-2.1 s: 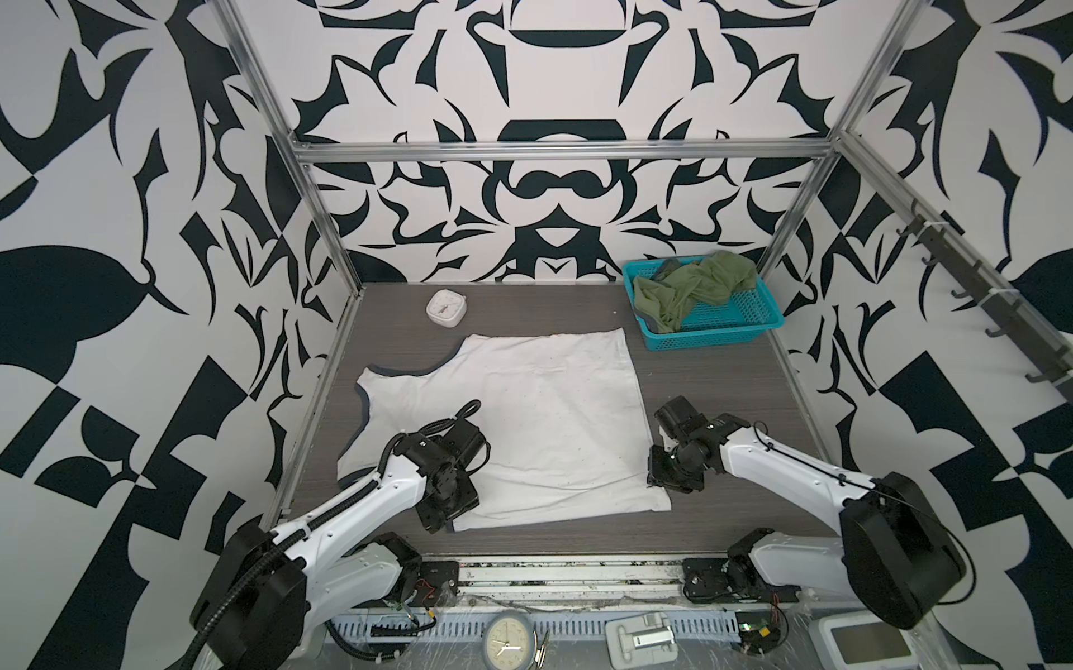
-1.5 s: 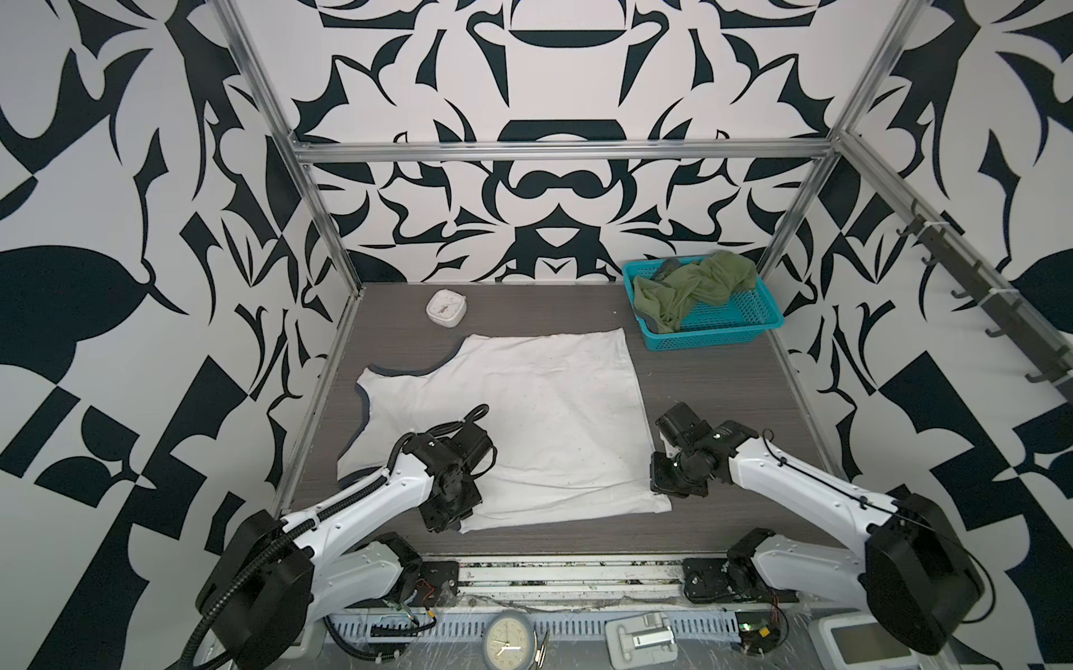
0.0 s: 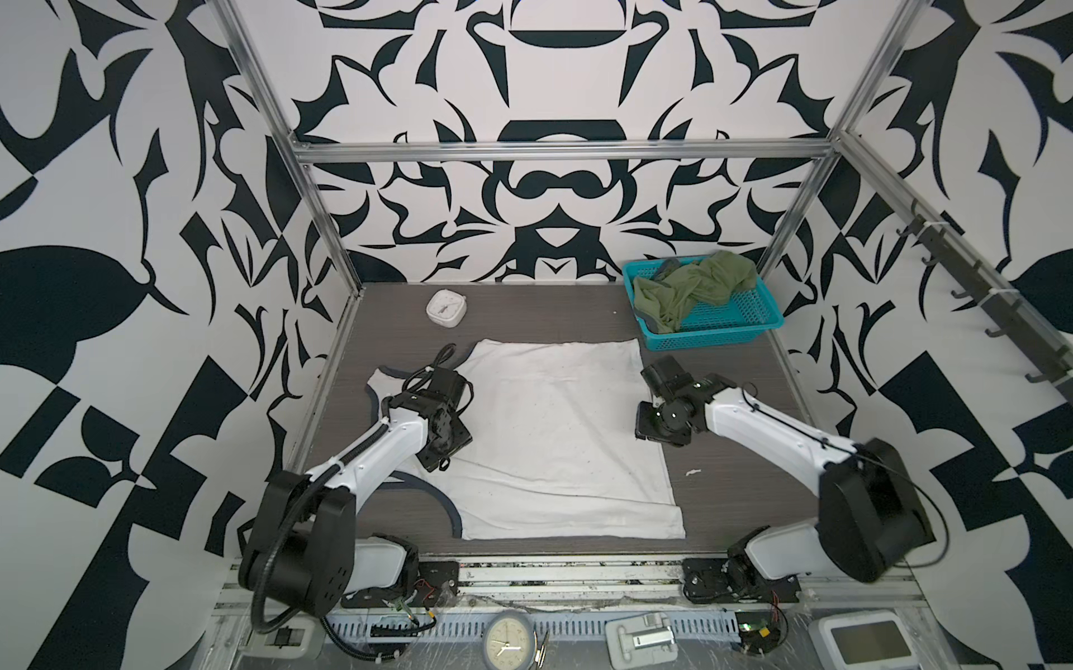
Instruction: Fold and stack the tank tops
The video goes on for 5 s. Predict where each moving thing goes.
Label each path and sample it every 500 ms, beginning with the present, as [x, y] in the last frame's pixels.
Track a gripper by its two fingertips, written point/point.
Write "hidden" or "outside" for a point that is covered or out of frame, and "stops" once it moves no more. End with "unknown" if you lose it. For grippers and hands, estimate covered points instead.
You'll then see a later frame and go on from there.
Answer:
robot's left gripper: [438, 459]/[460, 442] [432, 447]/[455, 425] [420, 448]/[440, 419] [412, 419]/[437, 392] [462, 349]/[487, 335] [472, 347]/[485, 341] [458, 355]/[461, 353] [450, 357]/[453, 355] [451, 356]/[454, 354] [459, 346]/[461, 345] [464, 344]/[466, 342]
robot's right gripper: [635, 432]/[656, 436] [590, 401]/[608, 403] [615, 395]/[632, 398] [611, 396]/[629, 398] [609, 370]/[629, 372] [612, 364]/[632, 366] [606, 356]/[624, 358] [589, 330]/[605, 331] [594, 332]/[603, 332] [612, 327]/[613, 327] [626, 319]/[626, 319]

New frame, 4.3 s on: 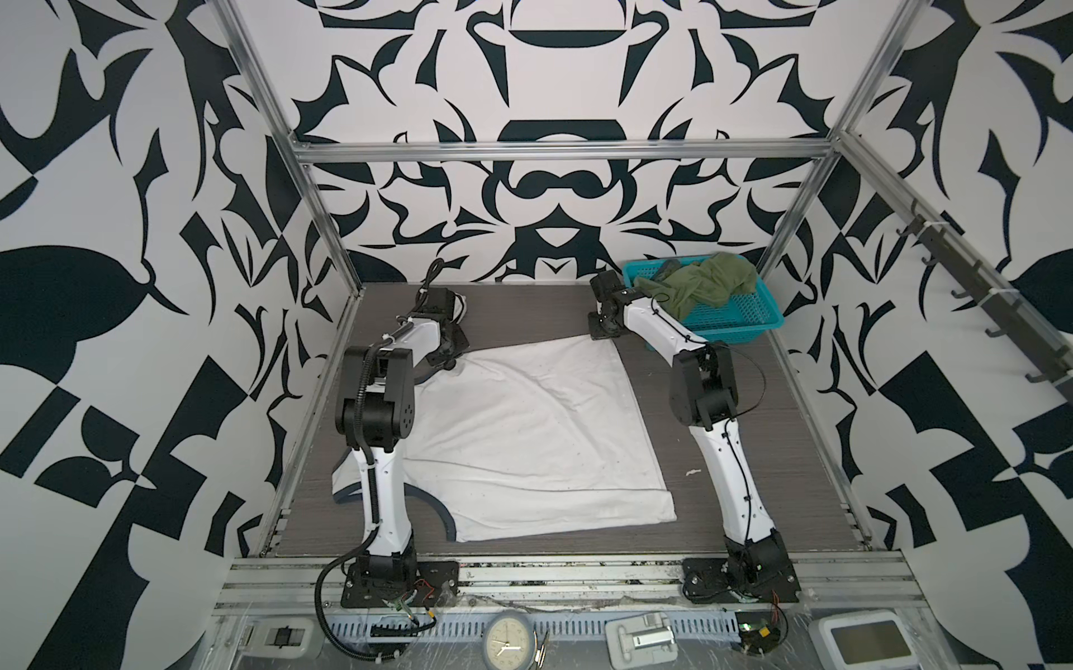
robot's left gripper: [453, 354]/[456, 353] [465, 337]/[467, 336] [463, 349]/[466, 347] [467, 371]/[470, 370] [462, 417]/[479, 408] [460, 390]/[482, 378] [462, 416]/[477, 408] [461, 405]/[476, 399] [469, 405]/[472, 404] [463, 407]/[463, 407] [462, 425]/[463, 424]
robot's right gripper: [604, 330]/[605, 330] [628, 314]/[628, 314] [627, 334]/[628, 334] [638, 352]/[639, 352] [644, 384]/[661, 387] [635, 359]/[652, 363] [641, 389]/[657, 394] [641, 391]/[650, 394] [644, 393]/[645, 393] [647, 396]/[647, 397] [657, 404]/[657, 404]

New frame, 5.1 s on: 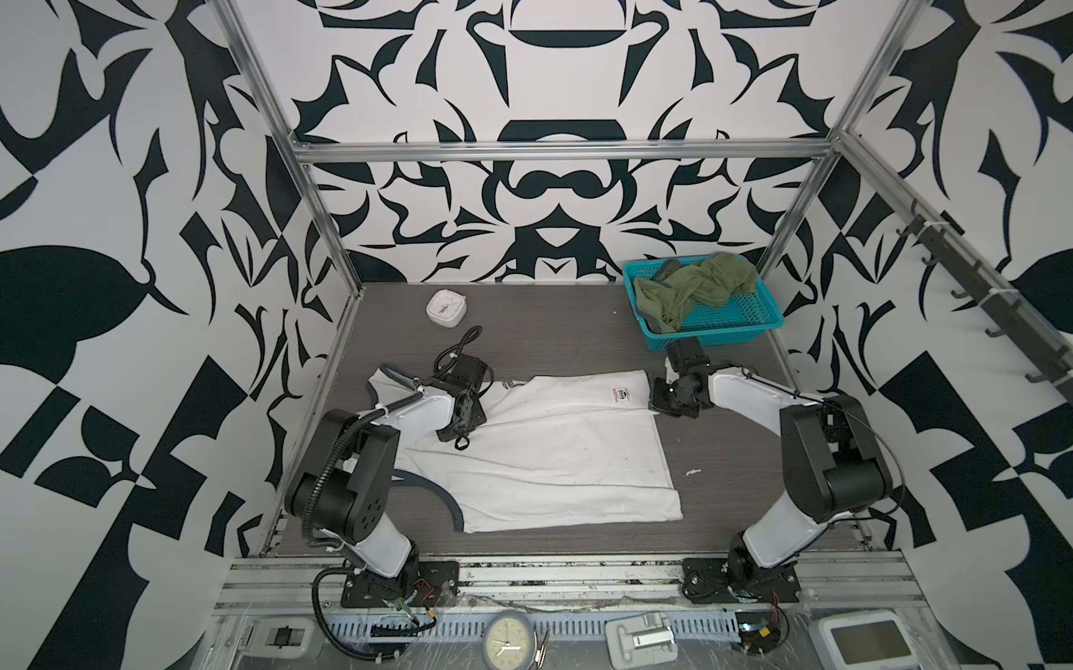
robot's left gripper: [461, 426]/[464, 424] [462, 421]/[467, 419] [453, 412]/[475, 403] [473, 392]/[493, 384] [461, 393]/[480, 382] [464, 394]/[490, 381] [384, 384]/[407, 362] [382, 373]/[401, 356] [390, 374]/[396, 369] [379, 364]/[381, 363] [376, 391]/[378, 388]
robot's right gripper: [658, 406]/[658, 406] [664, 405]/[664, 405] [656, 394]/[673, 399] [614, 384]/[629, 387] [631, 379]/[644, 383] [612, 381]/[629, 384] [609, 403]/[625, 405] [611, 401]/[626, 403] [613, 398]/[628, 401] [620, 394]/[635, 398] [625, 392]/[640, 397]

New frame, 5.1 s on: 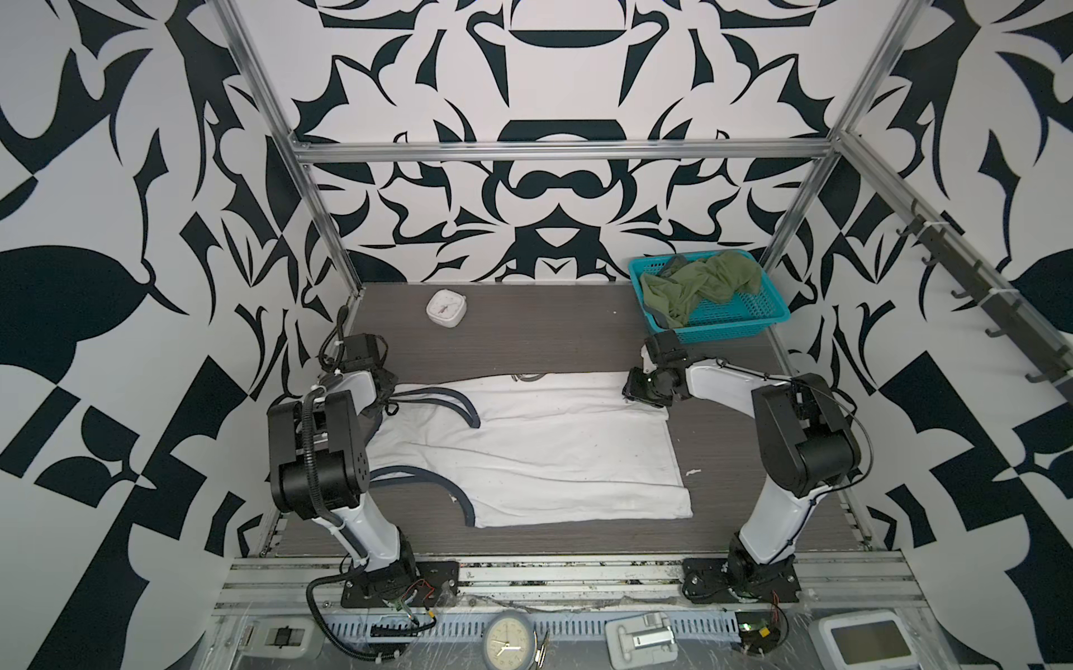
white tank top with navy trim: [530, 447] [530, 447] [530, 447] [527, 440] [525, 423] [523, 422] [523, 422] [523, 422] [523, 422] [521, 417] [521, 404]
robot's left gripper: [376, 397]/[379, 392] [364, 416]/[375, 392] [395, 387]/[408, 368] [396, 377]/[405, 362] [387, 381]/[405, 354] [431, 461]/[459, 439] [456, 497]/[480, 485] [463, 491]/[479, 484] [469, 488]/[477, 484] [475, 467]/[481, 464] [475, 414]/[479, 412]
robot's right gripper: [625, 392]/[640, 397] [634, 396]/[650, 401] [618, 397]/[635, 400] [613, 382]/[629, 386] [621, 377]/[639, 381] [658, 444]/[677, 448] [669, 472]/[688, 478] [665, 478]/[681, 483] [668, 478]/[674, 480] [671, 458]/[672, 458] [662, 401]/[662, 401]

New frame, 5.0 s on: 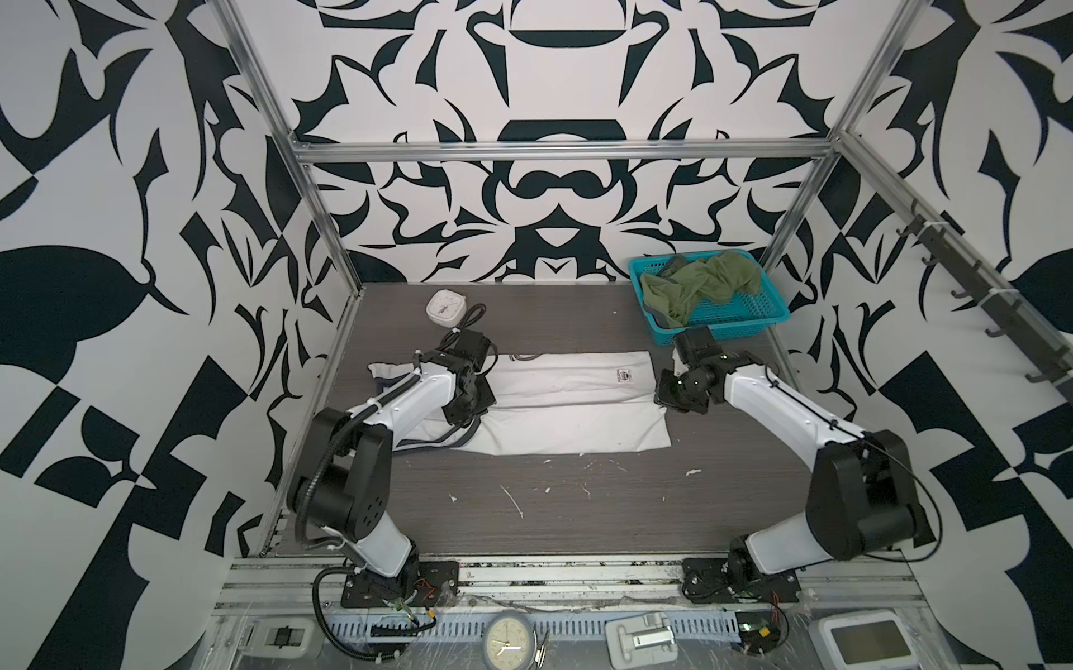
white tank top with navy trim: [521, 404] [521, 400] [521, 399] [521, 399] [524, 400] [543, 408] stops
robot's left gripper: [475, 414]/[479, 412] [477, 402]/[484, 399] [472, 398]/[486, 392] [461, 388]/[486, 377] [493, 410]/[516, 402] [516, 428]/[544, 421] [397, 470]/[421, 442] [394, 475]/[409, 451] [404, 455]/[406, 450] [402, 432]/[403, 430] [389, 438]/[394, 428]
robot's right gripper: [662, 401]/[662, 401] [659, 398]/[660, 399] [656, 392]/[661, 393] [648, 377]/[668, 381] [609, 400]/[626, 402] [661, 411]/[676, 418] stops

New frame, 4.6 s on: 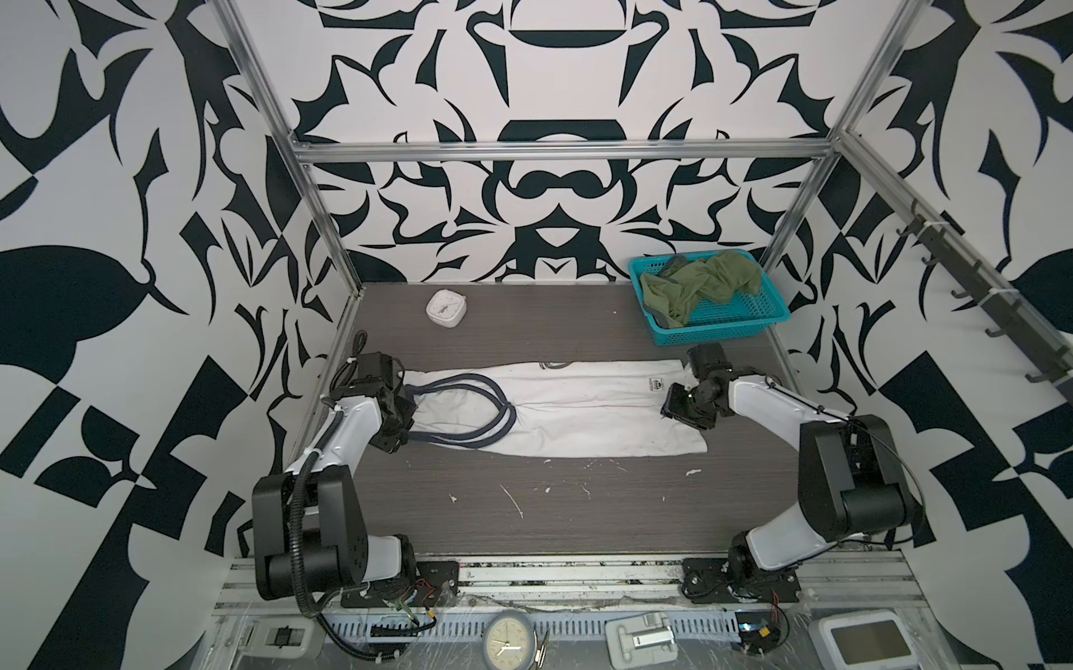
robot's left gripper: [402, 433]/[403, 430] [383, 442]/[391, 427] [386, 449]/[403, 421] [394, 458]/[407, 435] [398, 439]/[398, 438] [396, 446]/[396, 445] [390, 435]/[390, 434] [376, 431]/[386, 412] [364, 427]/[387, 387] [410, 428]/[429, 403] [429, 395]/[447, 380]
robot's right gripper: [662, 412]/[679, 419] [663, 414]/[681, 421] [667, 408]/[685, 414] [663, 411]/[681, 417] [661, 413]/[678, 419] [661, 410]/[678, 415] [664, 419]/[682, 423] [659, 415]/[678, 418] [622, 394]/[648, 394] [604, 399]/[628, 397] [619, 443]/[645, 442]

